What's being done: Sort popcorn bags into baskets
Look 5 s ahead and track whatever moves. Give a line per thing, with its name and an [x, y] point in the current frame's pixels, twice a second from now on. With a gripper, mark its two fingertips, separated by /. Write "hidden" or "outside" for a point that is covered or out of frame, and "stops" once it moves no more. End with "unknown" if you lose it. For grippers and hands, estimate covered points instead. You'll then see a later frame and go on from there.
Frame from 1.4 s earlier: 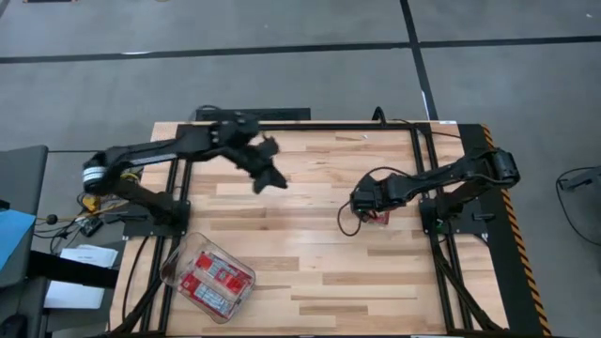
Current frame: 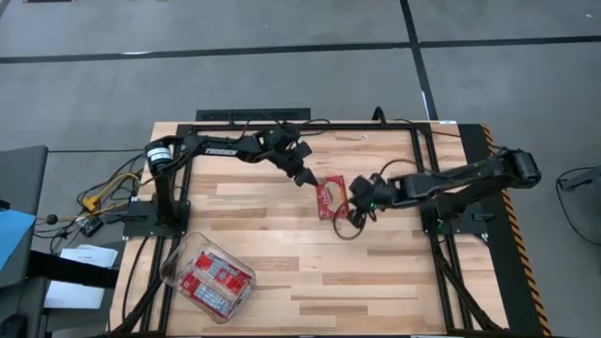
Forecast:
red popcorn bag: [332, 197] [332, 197] [335, 226] [338, 229] [334, 224] [332, 221] [321, 225] [275, 234] [235, 245] [227, 261] [219, 277]
robot's left gripper: [314, 177]/[318, 182] [309, 178]/[316, 184] [306, 190]/[313, 196] [315, 206]/[321, 211] [321, 209]/[327, 213] [321, 212]/[327, 216] [321, 219]/[321, 220] [258, 226]/[258, 227] [214, 247]/[214, 247] [198, 276]/[198, 277] [198, 275]/[202, 279]
robot's right gripper: [348, 201]/[349, 200] [336, 211]/[337, 211] [346, 241]/[346, 241] [351, 241]/[351, 240] [348, 236]/[348, 236] [339, 225]/[339, 225] [348, 224]/[348, 223] [363, 209]/[364, 209] [353, 217]/[353, 216] stops

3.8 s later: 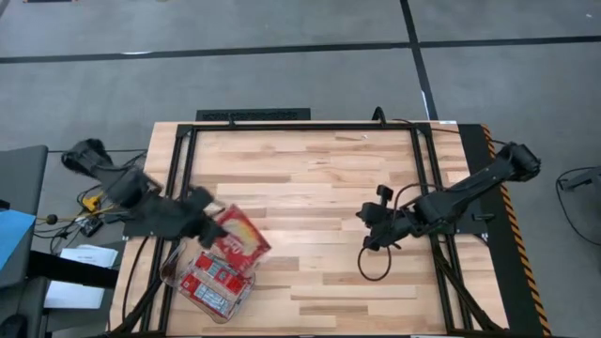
red popcorn bag: [239, 238] [230, 255] [222, 271] [217, 281] stops
robot's left gripper: [227, 234]/[227, 234] [200, 265]/[200, 265] [201, 275]/[202, 276] [190, 271]/[200, 278] [204, 193]/[207, 196] [190, 156]/[185, 165] [217, 194]/[210, 207] [220, 216]/[206, 230] [226, 214]/[216, 229] [231, 201]/[227, 215] [234, 206]/[231, 221]
robot's right gripper: [356, 215]/[357, 214] [352, 218]/[353, 217] [352, 218]/[353, 217] [353, 218]/[353, 217] [331, 197]/[331, 195] [368, 148]/[368, 146] [363, 160]/[363, 159] [357, 156]/[357, 155] [368, 165]/[368, 165] [365, 168]/[365, 167] [364, 184]/[364, 183]

